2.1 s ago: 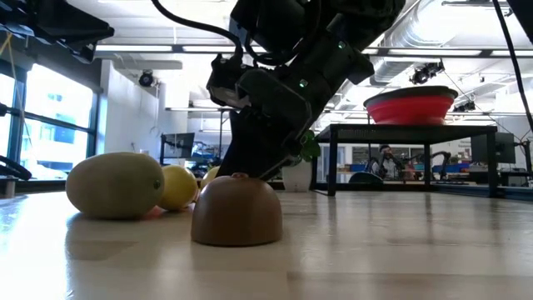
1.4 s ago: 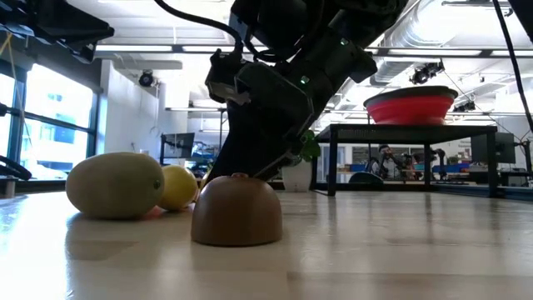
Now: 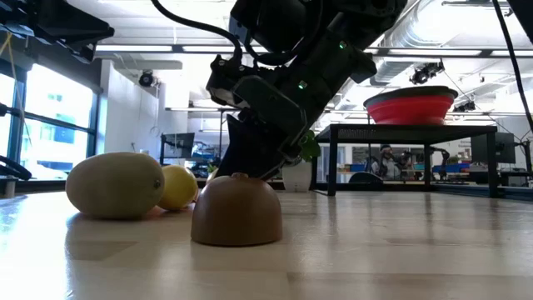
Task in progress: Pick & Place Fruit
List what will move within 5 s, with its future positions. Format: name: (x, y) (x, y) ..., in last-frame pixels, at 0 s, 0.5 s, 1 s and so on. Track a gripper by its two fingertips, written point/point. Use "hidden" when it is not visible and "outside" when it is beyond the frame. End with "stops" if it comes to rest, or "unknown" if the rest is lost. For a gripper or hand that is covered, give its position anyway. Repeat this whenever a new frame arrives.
yellow lemon: (225, 185) (225, 185) (226, 185) (227, 185) (227, 185) hidden hidden hidden (245, 185) (257, 158) (289, 92)
robot's right gripper: (210, 205)/(219, 204) (210, 205)/(219, 203) (211, 205)/(219, 203) (211, 205)/(219, 203) (211, 205)/(218, 203) (206, 204)/(220, 203) (207, 204)/(223, 204) (225, 213)/(242, 214) (230, 216)/(242, 215) (234, 196)/(243, 195) (261, 89)/(271, 95)

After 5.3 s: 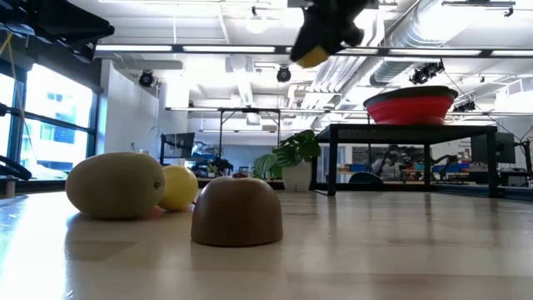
yellow lemon: (311, 54) (359, 52) (384, 74) (396, 91) hidden hidden hidden hidden hidden hidden hidden
robot's left gripper: (115, 32)/(111, 28) (115, 31)/(111, 27) (115, 31)/(111, 27) (115, 31)/(111, 27) (115, 29)/(111, 25) (115, 29)/(111, 25) (115, 30)/(111, 25) (116, 31)/(112, 26) (116, 31)/(112, 26) (116, 31)/(112, 26) (118, 11)/(114, 6)
robot's right gripper: (292, 59)/(302, 65) (344, 60)/(355, 60) (374, 82)/(388, 80) (386, 100)/(400, 96) (381, 103)/(400, 97) (345, 54)/(355, 56) (310, 22)/(312, 24) (291, 2)/(291, 2) stops

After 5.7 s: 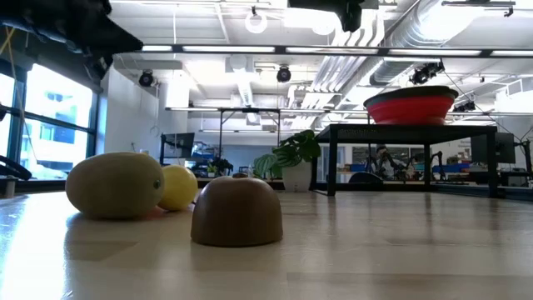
robot's left gripper: (144, 48)/(144, 48) (157, 96)/(157, 95) (178, 127)/(178, 127) (178, 119)/(178, 119) (176, 120)/(176, 120) (158, 133)/(168, 130) (139, 172)/(157, 171) (138, 189)/(156, 189) (136, 193)/(155, 195) (135, 194)/(154, 195) (140, 194)/(149, 195)
robot's right gripper: (290, 1)/(290, 1) (287, 9)/(287, 10) (282, 48)/(282, 48) (284, 50)/(284, 51) (287, 46)/(287, 47) (291, 60)/(291, 60) stops

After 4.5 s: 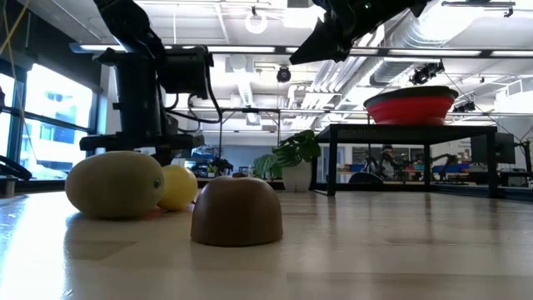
black screwdriver: hidden hidden hidden (172, 162) (195, 117) (217, 68) (230, 36) (236, 32) (242, 25) (242, 11) (240, 9)
robot's left gripper: (135, 194)/(154, 195) (140, 194)/(149, 195) (140, 195)/(147, 196) (147, 183)/(154, 183) (183, 123)/(188, 121) (211, 64)/(214, 61) (221, 51)/(223, 47) (220, 54)/(221, 51) (236, 45)/(235, 41) (237, 26)/(235, 21) (236, 21)/(234, 16)
robot's right gripper: (290, 60)/(290, 60) (290, 60)/(290, 60) (290, 60)/(290, 60) (293, 64)/(294, 65) (292, 61)/(292, 61) (287, 53)/(287, 53) (281, 36)/(281, 37) (283, 37)/(284, 37) (277, 22)/(278, 22) outside outside/(254, 13)

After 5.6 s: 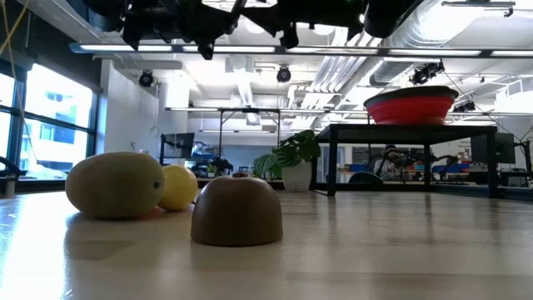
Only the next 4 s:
black screwdriver: (238, 7) (239, 9) (240, 8) (240, 8) (265, 25) (290, 42) (317, 67) (337, 95) (345, 103)
robot's left gripper: (237, 23)/(235, 18) (239, 24)/(237, 19) (241, 23)/(239, 18) (241, 24)/(240, 19) (238, 23)/(233, 8) (223, 23)/(218, 7) (222, 27)/(217, 11) (222, 27)/(217, 11) (221, 33)/(216, 16)
robot's right gripper: outside/(242, 6) outside/(241, 8) outside/(239, 3) outside/(239, 3) (240, 14)/(243, 19) (272, 26)/(276, 29) (316, 73)/(321, 74) (334, 101)/(339, 101) (348, 107)/(352, 106)

